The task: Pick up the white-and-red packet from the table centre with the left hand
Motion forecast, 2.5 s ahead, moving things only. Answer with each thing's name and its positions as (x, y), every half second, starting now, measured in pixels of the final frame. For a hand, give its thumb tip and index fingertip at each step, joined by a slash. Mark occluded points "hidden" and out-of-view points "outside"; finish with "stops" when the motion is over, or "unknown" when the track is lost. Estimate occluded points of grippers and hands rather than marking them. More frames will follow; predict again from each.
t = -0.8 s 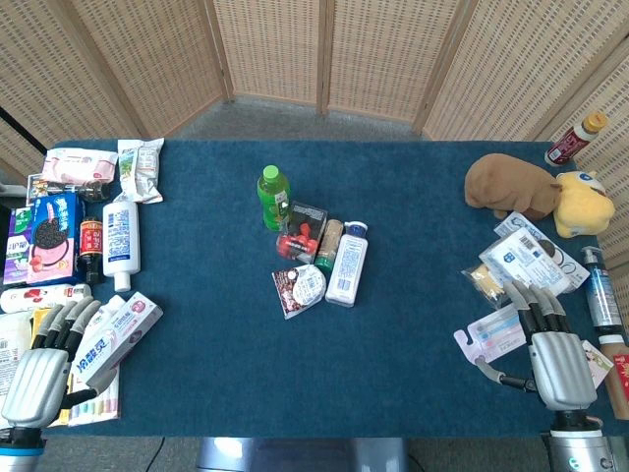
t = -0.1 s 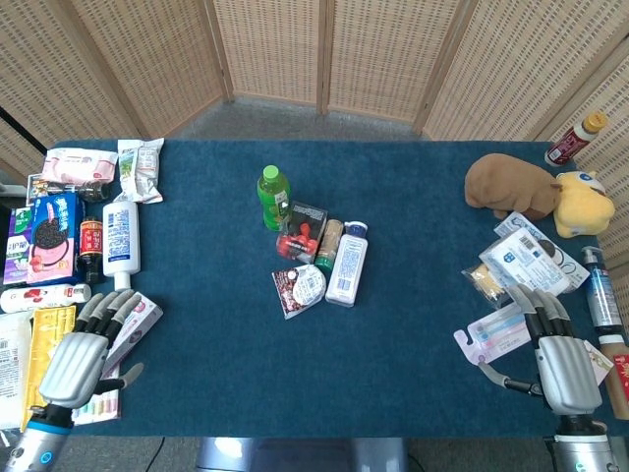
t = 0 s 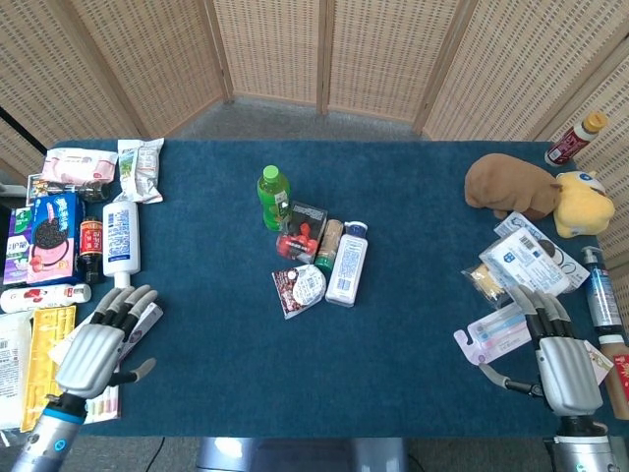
white-and-red packet: (299, 290) (299, 290) (299, 290) (293, 293) (279, 295) (244, 292)
flat white printed package: hidden hidden (560, 454) (535, 417) (514, 386) (514, 386)
left robot hand: (154, 361)/(156, 293) (238, 333)/(254, 270) (289, 324)/(306, 266) (292, 313)/(303, 275) (285, 304)/(292, 280) (248, 300)/(255, 270)
right robot hand: (481, 365)/(512, 287) (492, 373)/(529, 297) (506, 378)/(545, 303) (506, 380)/(545, 305) (502, 382)/(541, 306) (488, 383)/(522, 307)

